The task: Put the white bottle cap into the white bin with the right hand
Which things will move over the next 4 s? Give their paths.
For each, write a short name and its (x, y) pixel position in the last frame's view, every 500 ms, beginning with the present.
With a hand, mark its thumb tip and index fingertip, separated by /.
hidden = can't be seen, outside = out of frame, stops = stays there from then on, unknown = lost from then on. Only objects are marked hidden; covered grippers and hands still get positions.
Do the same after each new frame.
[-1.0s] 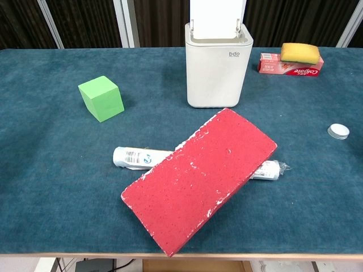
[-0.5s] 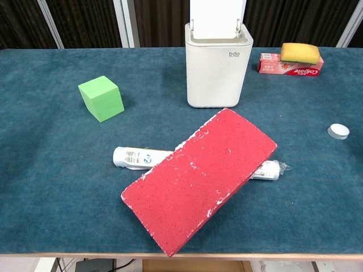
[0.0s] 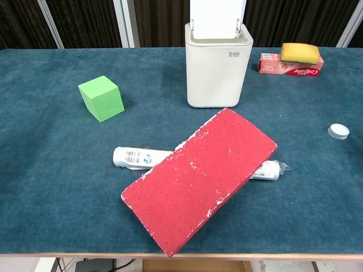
white bottle cap: (339, 131) (339, 131) (339, 131) (339, 132) (337, 119) (335, 39) (272, 3) (231, 5) hidden
right robot hand: outside (344, 124)/(333, 102) (339, 129)/(333, 111) (335, 136)/(337, 122) (333, 126)/(341, 112) (330, 48)/(341, 32) outside (220, 15)/(229, 5) (223, 10)/(232, 2)

